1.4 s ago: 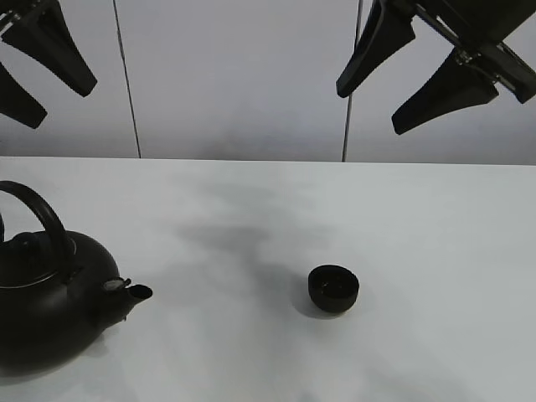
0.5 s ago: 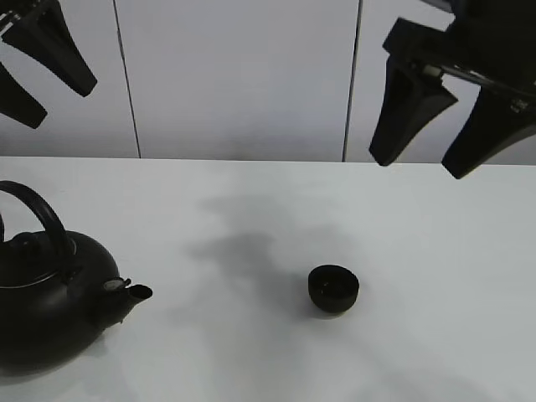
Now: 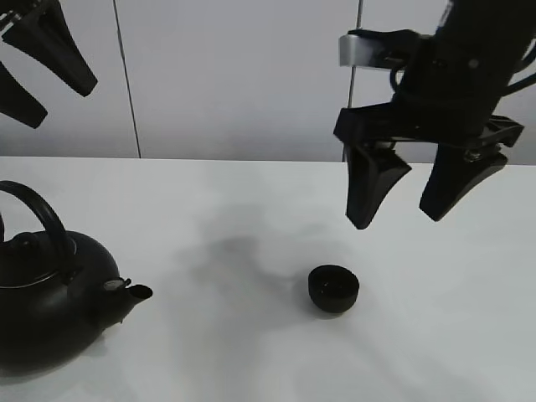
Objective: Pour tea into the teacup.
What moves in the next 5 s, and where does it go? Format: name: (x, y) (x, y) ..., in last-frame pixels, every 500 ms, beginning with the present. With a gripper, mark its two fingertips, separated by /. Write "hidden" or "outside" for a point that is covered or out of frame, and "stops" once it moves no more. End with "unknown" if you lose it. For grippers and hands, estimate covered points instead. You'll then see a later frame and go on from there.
small black teacup: (333, 289) (333, 289) (333, 289) (333, 289) (333, 289) (333, 289) (333, 289) (333, 289) (320, 285) (250, 276) (216, 280)
right gripper: (358, 226)/(432, 218) (346, 242)/(419, 232) (334, 258)/(405, 245) (326, 266)/(397, 253) (318, 272)/(388, 258) (306, 285)/(373, 266) (302, 300)/(368, 278) (308, 306)/(363, 288) (298, 302)/(347, 286) (227, 292)/(277, 278) (191, 298)/(247, 283)

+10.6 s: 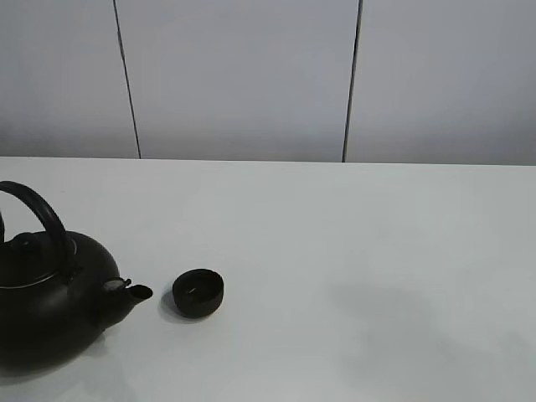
black teapot with arched handle: (47, 291) (47, 291) (47, 291) (47, 291) (47, 291) (47, 291) (47, 291) (48, 292) (49, 289) (46, 281) (45, 278)
left gripper: outside outside outside outside outside outside (25, 220)/(5, 262) (25, 216)/(7, 253) (14, 219)/(3, 246) outside outside

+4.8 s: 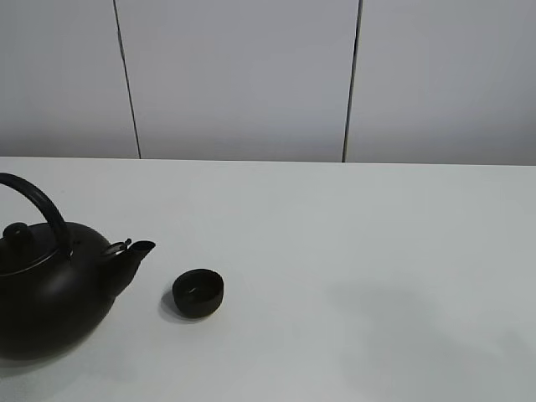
black teapot with arched handle: (44, 278) (45, 279) (52, 286) (52, 286) (52, 286) (51, 286) (51, 286) (59, 258) (65, 240) (69, 233) (67, 240)
left gripper: outside outside (6, 228)/(0, 253) (17, 216)/(6, 248) (25, 214)/(12, 248) (18, 214)/(10, 248) (19, 213)/(12, 245) (29, 187)/(23, 216) (37, 170)/(33, 198) (43, 163)/(39, 191) (44, 169)/(40, 197)

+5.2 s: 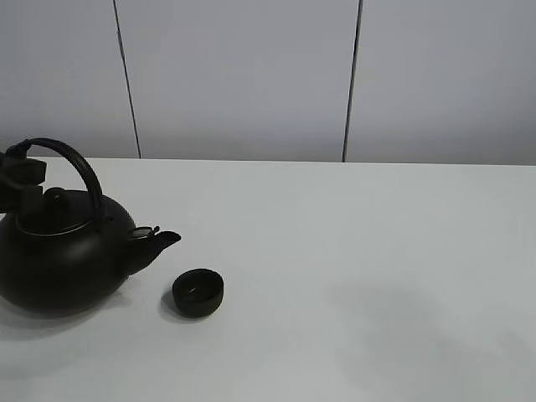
black teapot with arched handle: (66, 242) (65, 244) (69, 229) (69, 232) (71, 234) (75, 234) (79, 234) (76, 238) (73, 245) stops
left gripper: (44, 172)/(40, 199) (45, 172)/(40, 205) (48, 159)/(44, 192) (50, 160)/(45, 194) (54, 161)/(48, 196) (60, 161)/(53, 197) (65, 161)/(58, 198) (65, 164)/(57, 202) (63, 170)/(52, 211) (63, 170)/(51, 213) (63, 170)/(50, 216)

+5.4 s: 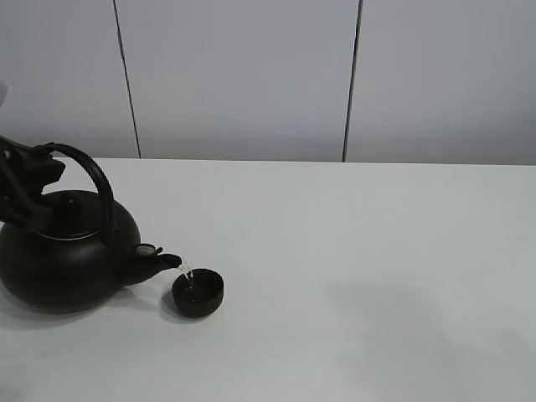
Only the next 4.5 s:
black teapot with arched handle: (72, 246) (79, 240) (85, 234) (92, 228) (77, 240) (61, 252) (48, 264) (51, 268) (54, 272) (54, 272)
left gripper: (63, 170)/(49, 218) (62, 168)/(51, 206) (62, 165)/(54, 194) (61, 163)/(57, 182) (44, 173)/(40, 195) (27, 184)/(22, 209) (13, 194)/(7, 221) (21, 194)/(12, 222) (30, 194)/(16, 224) (24, 209)/(8, 240)

